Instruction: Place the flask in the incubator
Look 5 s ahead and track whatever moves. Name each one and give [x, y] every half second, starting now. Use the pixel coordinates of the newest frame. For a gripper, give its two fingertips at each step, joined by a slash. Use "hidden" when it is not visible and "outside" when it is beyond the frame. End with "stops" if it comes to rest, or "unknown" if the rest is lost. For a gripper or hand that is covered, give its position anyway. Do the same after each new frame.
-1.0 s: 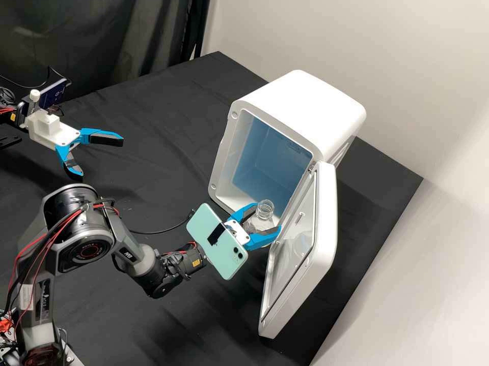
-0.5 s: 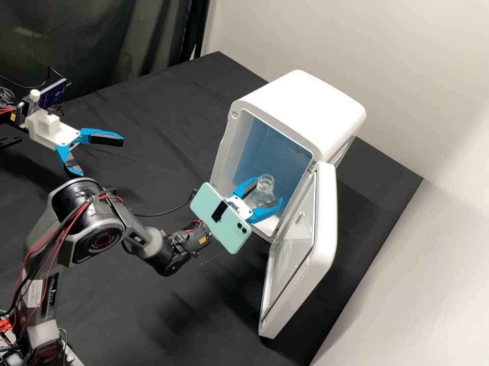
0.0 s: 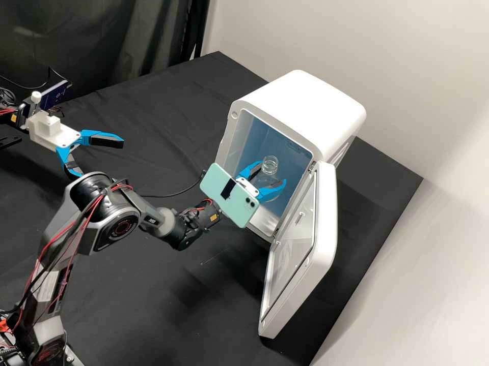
clear glass flask: [265, 178] [271, 166] [276, 163] [275, 164] [270, 164] [267, 170] [264, 173] [261, 177] [262, 177] [264, 179] [266, 180]
right gripper: [262, 162]/[286, 181] [270, 152]/[293, 168] [274, 149]/[297, 163] [272, 154]/[296, 168] [269, 154]/[291, 167] [266, 160]/[287, 172] [261, 163]/[283, 175] [258, 166]/[280, 178] [260, 167]/[280, 179] [262, 168]/[283, 181] [265, 170]/[285, 183]

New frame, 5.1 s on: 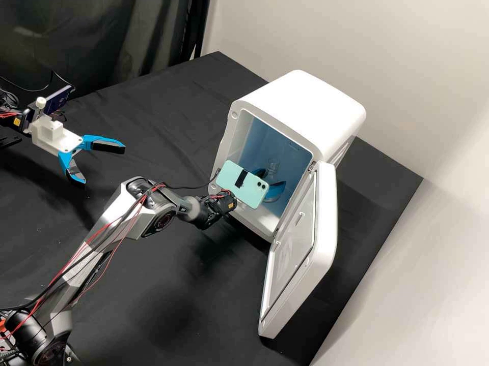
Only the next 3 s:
right gripper: [265, 170]/[286, 183] [260, 173]/[286, 190] [255, 171]/[289, 194] [252, 171]/[290, 195] [252, 171]/[290, 195] [251, 172]/[289, 196] [248, 178]/[285, 201]

